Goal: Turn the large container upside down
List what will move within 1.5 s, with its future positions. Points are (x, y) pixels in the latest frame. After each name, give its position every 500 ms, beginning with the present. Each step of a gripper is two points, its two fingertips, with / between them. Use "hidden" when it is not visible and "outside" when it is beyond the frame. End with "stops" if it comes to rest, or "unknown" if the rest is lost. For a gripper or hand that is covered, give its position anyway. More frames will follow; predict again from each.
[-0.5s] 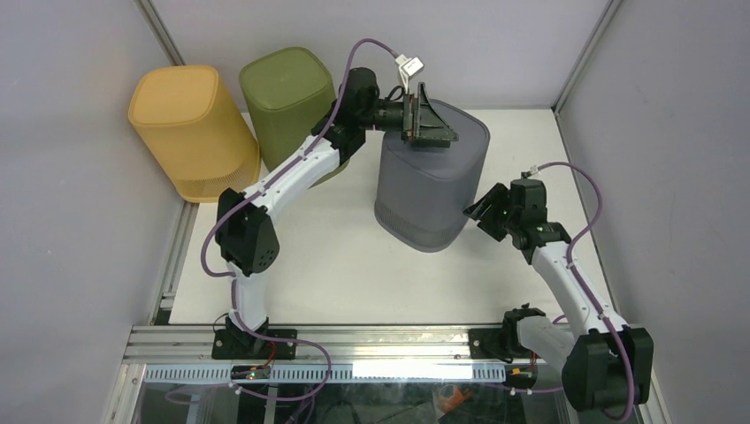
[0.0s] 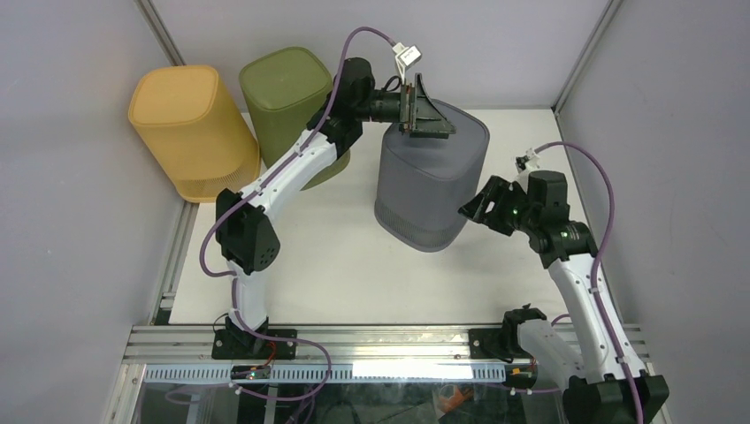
large gray container: (430, 176) (431, 164) (434, 129) (435, 121)
robot's left gripper: (449, 133)/(456, 129) (429, 109)/(449, 112) (380, 115)/(410, 121) (369, 137)/(400, 142)
robot's right gripper: (460, 210)/(478, 217) (410, 213)/(424, 213) (418, 136)/(437, 149) (466, 169)/(497, 188)

